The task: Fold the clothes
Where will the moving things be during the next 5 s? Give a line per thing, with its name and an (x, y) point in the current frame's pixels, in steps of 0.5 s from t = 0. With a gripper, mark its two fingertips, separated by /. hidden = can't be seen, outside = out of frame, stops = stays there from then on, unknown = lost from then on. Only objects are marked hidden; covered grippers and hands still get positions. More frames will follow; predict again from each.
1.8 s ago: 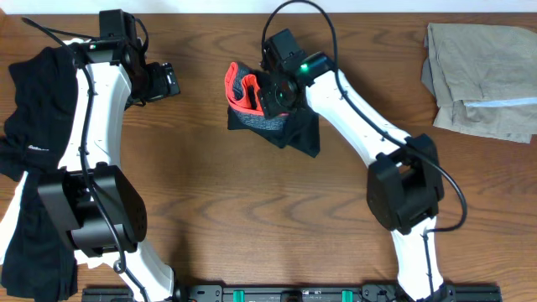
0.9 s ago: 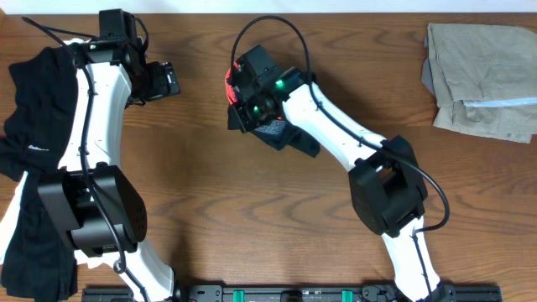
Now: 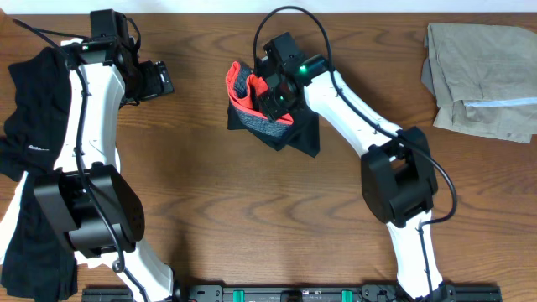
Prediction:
black shorts with red waistband: (273, 110) (272, 110) (270, 111) (268, 109) (273, 107) (291, 98) (308, 90) (322, 84) (322, 83) (323, 82) (327, 80)
robot's left gripper: (126, 98)/(165, 87) (111, 101)/(151, 88) (100, 105)/(139, 90) stops
robot's right gripper: (264, 112)/(280, 102) (247, 118)/(248, 117) (217, 134)/(236, 123) (270, 102)/(295, 99) (289, 115)/(315, 114) (299, 111)/(320, 110) (346, 65)/(384, 60) (295, 75)/(328, 57) (265, 109)/(294, 87) (272, 108)/(299, 88) (279, 107)/(301, 91)

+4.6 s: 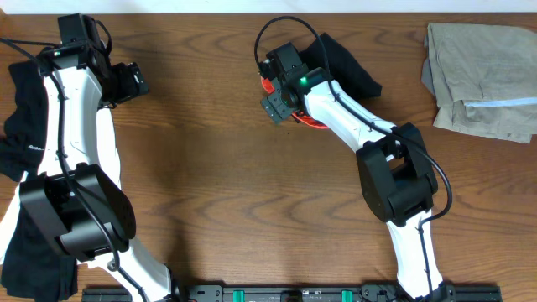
black shorts with red waistband: (323, 81) (328, 80) (337, 77) (350, 62) (408, 38) (482, 38) (533, 21) hidden hidden hidden (532, 23)
robot's right gripper: (272, 106)/(298, 86) (282, 105)/(302, 91) (316, 92)/(316, 91) (337, 47)/(338, 46) outside outside outside outside outside outside outside

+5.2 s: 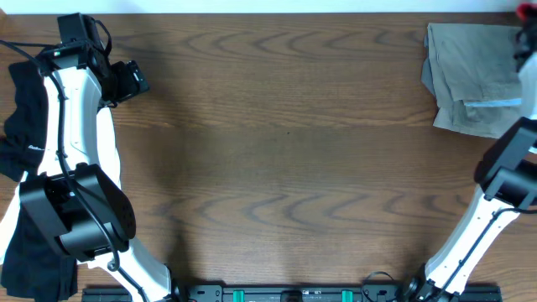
black shorts with red waistband: (532, 23) (503, 50) (486, 57) (481, 65) (479, 64) (478, 64) (483, 68) (491, 73) stops
folded grey-khaki garment: (482, 81) (482, 81) (482, 81) (482, 81) (482, 81) (482, 81) (486, 85) (493, 93) stops
robot's right gripper: outside (487, 22)/(488, 22) (455, 37)/(469, 33) (430, 47)/(462, 42) (497, 8)/(511, 8) (493, 49)/(503, 50) (506, 65)/(519, 67) (526, 73)/outside outside outside outside

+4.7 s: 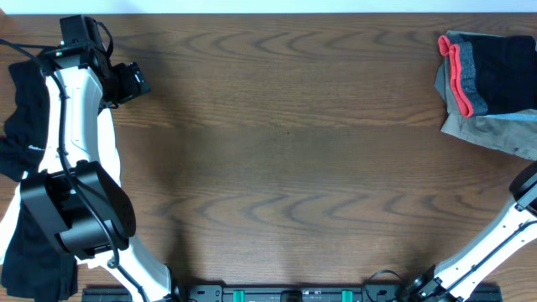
black shorts with red waistband: (489, 74) (489, 74) (489, 74) (487, 72) (475, 66) (460, 59) stops
folded grey-khaki garment: (493, 94) (493, 94) (493, 94) (491, 92) (479, 85) (465, 78) stops
robot's right gripper: outside outside outside outside outside (522, 78)/outside outside (381, 26)/(427, 22) (331, 57)/(375, 45) (364, 39)/(420, 17) (406, 129)/(461, 120)

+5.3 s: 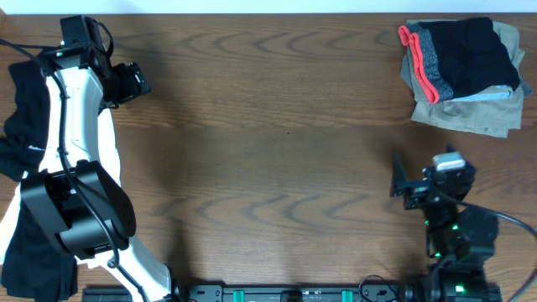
robot's left gripper: (103, 105)/(140, 88) (103, 105)/(140, 88) (103, 105)/(140, 88) (103, 105)/(140, 88) (103, 105)/(140, 88) (103, 108)/(141, 91) (92, 79)/(135, 60) (111, 153)/(151, 135) (134, 177)/(169, 162) (138, 178)/(177, 167) (136, 174)/(177, 166)
robot's right gripper: (393, 155)/(442, 147) (392, 165)/(440, 158) (392, 169)/(440, 165) stops

